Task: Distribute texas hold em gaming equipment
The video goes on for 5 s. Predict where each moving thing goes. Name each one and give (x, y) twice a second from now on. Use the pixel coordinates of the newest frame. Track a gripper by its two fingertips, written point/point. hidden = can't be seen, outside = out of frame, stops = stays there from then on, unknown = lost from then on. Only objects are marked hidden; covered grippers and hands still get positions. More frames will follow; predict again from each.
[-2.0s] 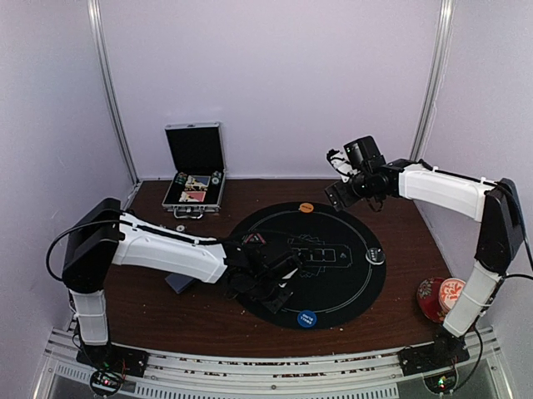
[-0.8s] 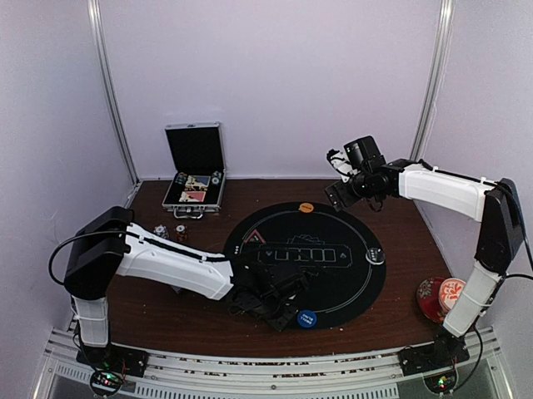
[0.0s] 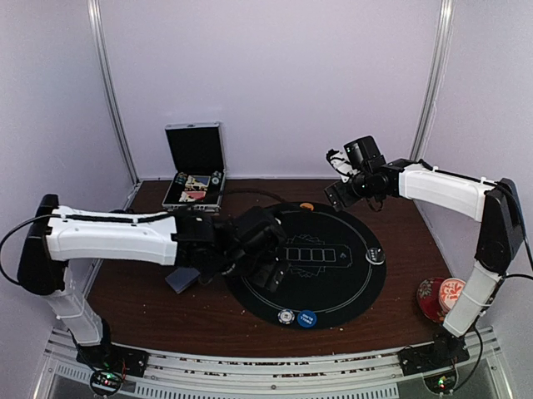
left gripper: (270, 290)/(278, 274) (172, 212)/(177, 202) (158, 218)/(166, 209) (156, 222)/(166, 213) (156, 226)/(169, 219) (155, 231)/(169, 226) (155, 233)/(167, 228) (156, 232)/(167, 228) (156, 224)/(166, 220) (169, 218)/(179, 214) (253, 245)/(262, 239)
right gripper: (337, 211)/(330, 199) (337, 211)/(330, 200) (336, 212)/(328, 201) (333, 214)/(324, 203) (332, 215)/(323, 203) (331, 216)/(322, 204) (329, 218)/(320, 206) (328, 219)/(319, 207) (329, 219)/(319, 207) (333, 214)/(325, 203) (365, 191)/(360, 179)

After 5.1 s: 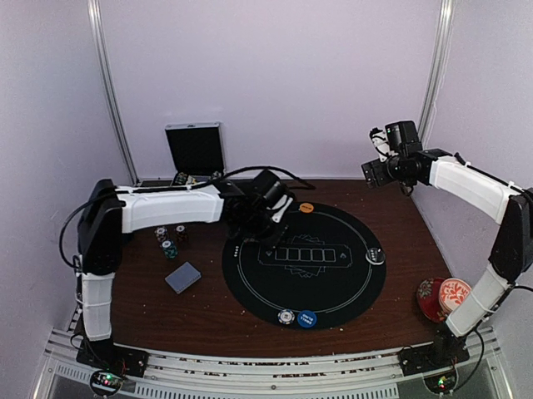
blue and white poker chips: hidden hidden hidden hidden (334, 286) (334, 286) hidden hidden hidden (338, 283) (360, 270)
left gripper: (266, 249)/(275, 244) (329, 290)/(338, 281) (327, 297)/(337, 288) (330, 298)/(346, 281) (248, 249)/(260, 231) (205, 253)/(214, 236) (196, 258)/(206, 240) stops
right gripper: (370, 187)/(365, 175) (376, 184)/(371, 172) (375, 185)/(369, 172) (372, 188)/(365, 176) (358, 240)/(345, 230) (348, 287)/(332, 279) (344, 294)/(327, 286) (343, 296)/(326, 288) (342, 295)/(326, 288) (344, 289)/(332, 284) (366, 275)/(354, 270)

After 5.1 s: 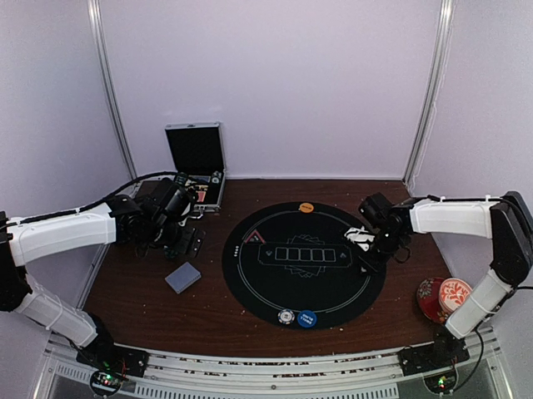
blue and white poker chips: (365, 267) (375, 268) (379, 275) (379, 274) hidden hidden (376, 269) stops
left gripper: (192, 257)/(202, 239) (192, 257)/(202, 239) (192, 257)/(202, 239) (192, 257)/(202, 239) (192, 257)/(202, 239) (192, 257)/(202, 239) (192, 257)/(202, 239) (187, 241)/(197, 225) (171, 228)/(182, 217) (163, 227)/(175, 218) (156, 225)/(169, 219)
right gripper: (371, 273)/(359, 267) (381, 275)/(369, 268) (385, 281)/(373, 275) (384, 279)/(372, 272) (383, 276)/(370, 270) (384, 276)/(369, 269) (383, 262)/(368, 253) (352, 213)/(335, 203) (337, 218)/(320, 207) (335, 226)/(320, 213) (334, 234)/(319, 219)

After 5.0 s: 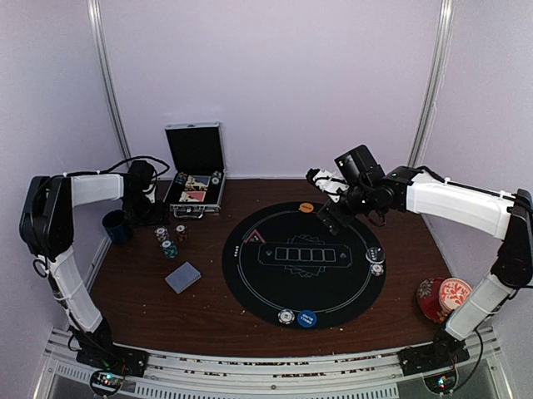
left gripper: (156, 225)/(169, 219) (155, 228)/(169, 223) (155, 231)/(169, 227) (155, 234)/(170, 230) (156, 234)/(167, 231) (156, 231)/(168, 228) (162, 221)/(173, 218) (219, 234)/(229, 230) (281, 252)/(291, 247) (286, 267)/(297, 259) (278, 259)/(294, 246)
right gripper: (334, 234)/(319, 219) (334, 234)/(319, 219) (334, 234)/(319, 219) (334, 234)/(319, 219) (334, 234)/(319, 219) (333, 234)/(318, 219) (334, 234)/(319, 219) (346, 226)/(333, 212) (359, 217)/(349, 204) (358, 218)/(348, 205) (352, 223)/(340, 209)

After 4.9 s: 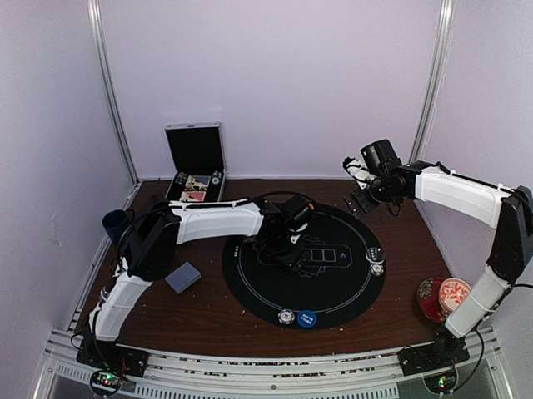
blue and white poker chips: hidden (288, 259) (288, 259) hidden hidden (288, 259) hidden (290, 259) (300, 249) (320, 226) (322, 212)
left gripper: (287, 271)/(304, 259) (252, 224)/(265, 211) (207, 232)/(219, 218) (179, 236)/(190, 221) (179, 235)/(190, 220) (180, 236)/(191, 221) (180, 237)/(191, 222) stops
right gripper: (357, 219)/(346, 205) (337, 233)/(323, 219) (309, 254)/(294, 243) (289, 272)/(273, 264) (293, 271)/(276, 263) (296, 266)/(279, 257) (296, 265)/(280, 258) (296, 265)/(282, 258) (306, 254)/(294, 248) (326, 230)/(314, 225) (328, 216)/(317, 212)

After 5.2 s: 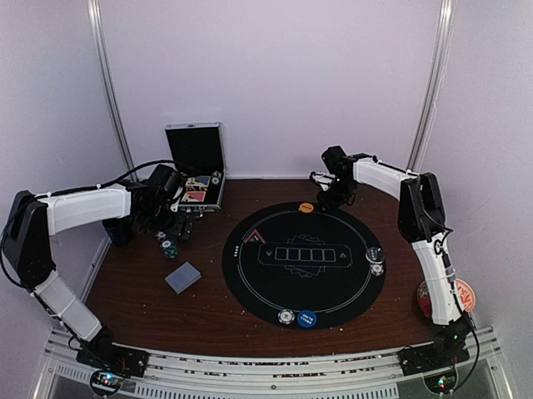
left gripper: (182, 240)/(193, 225) (183, 241)/(194, 226) (184, 242)/(195, 227) (184, 242)/(195, 227) (184, 243)/(195, 228) (182, 239)/(193, 225) (178, 247)/(191, 234) (170, 246)/(186, 236) (169, 248)/(185, 240) (169, 250)/(182, 243) (168, 249)/(179, 244)
right gripper: (329, 209)/(318, 206) (326, 211)/(316, 208) (326, 211)/(315, 208) (327, 211)/(313, 206) (326, 204)/(311, 196) (328, 187)/(314, 178) (323, 219)/(307, 208) (322, 227)/(306, 213) stops

